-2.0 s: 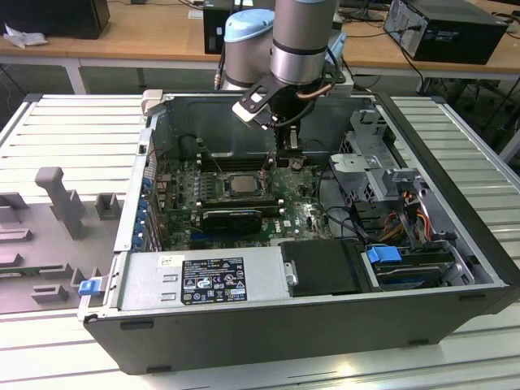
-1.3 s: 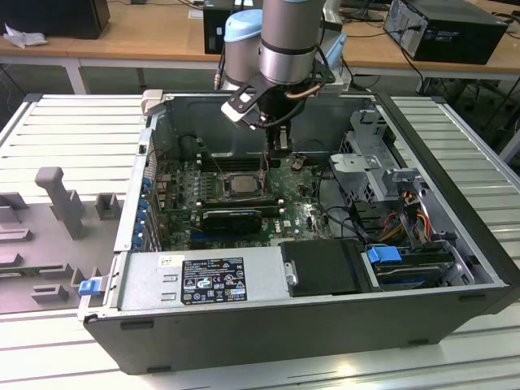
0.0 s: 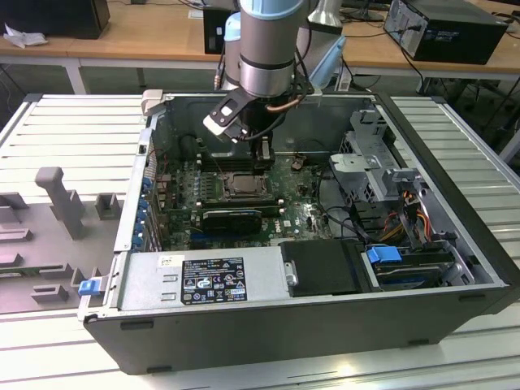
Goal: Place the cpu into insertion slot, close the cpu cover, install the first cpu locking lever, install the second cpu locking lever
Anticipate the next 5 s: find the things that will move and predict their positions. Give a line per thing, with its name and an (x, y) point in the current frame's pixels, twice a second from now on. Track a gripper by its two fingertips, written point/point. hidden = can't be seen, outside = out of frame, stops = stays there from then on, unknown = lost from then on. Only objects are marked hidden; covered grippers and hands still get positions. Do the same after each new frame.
gripper: (256, 175)/(256, 175) (248, 175)/(248, 175) (245, 175)/(245, 175) (244, 174)/(244, 174) (245, 170)/(245, 170) (245, 163)/(245, 163) (245, 157)/(245, 156) stops

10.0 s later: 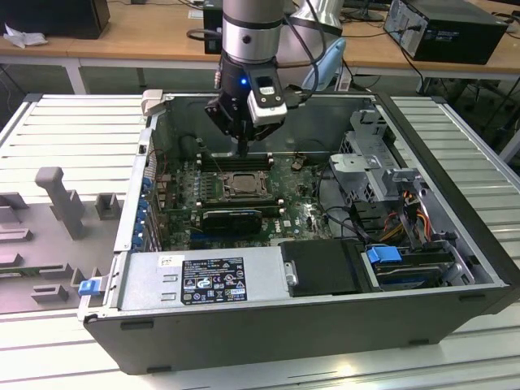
gripper: (243, 156)/(242, 156) (243, 156)/(242, 156) (243, 156)/(242, 156) (241, 157)/(240, 157) (223, 158)/(223, 158) (212, 161)/(212, 161) (205, 163)/(204, 163) (203, 161)/(202, 161) (202, 158)/(202, 158) (202, 156)/(202, 156) (217, 155)/(217, 155)

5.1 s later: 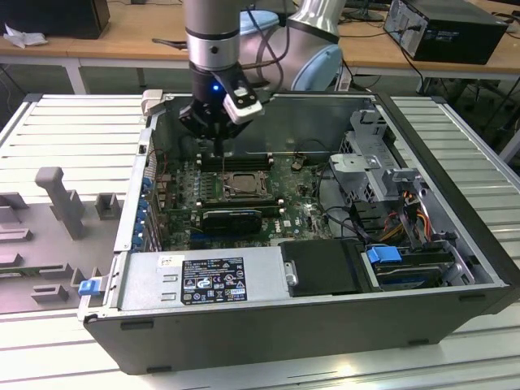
wire cpu locking lever: (223, 158) (234, 163) (240, 166) (240, 166) (240, 166) (240, 167) (240, 168) stops
gripper: (220, 155)/(220, 155) (233, 156)/(233, 156) (238, 153)/(238, 153) (241, 156)/(240, 156) (245, 160)/(245, 160) (247, 161)/(246, 162) (247, 163)/(247, 163) (249, 164)/(249, 164) (250, 165)/(250, 165) stops

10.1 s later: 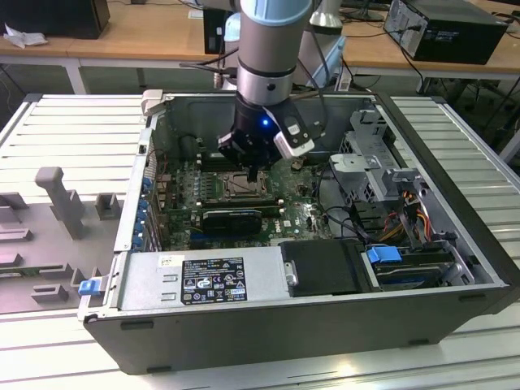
wire cpu locking lever: (244, 188) (244, 188) (244, 188) (244, 189) (242, 193) (242, 195) stops
gripper: (252, 179)/(251, 179) (252, 187)/(252, 187) (241, 190)/(241, 190) (236, 193)/(236, 193) (232, 198)/(232, 198) (229, 200)/(229, 200) (226, 201)/(226, 201) (225, 202)/(225, 202) (224, 199)/(223, 199) (223, 198)/(223, 198) (222, 195)/(222, 195)

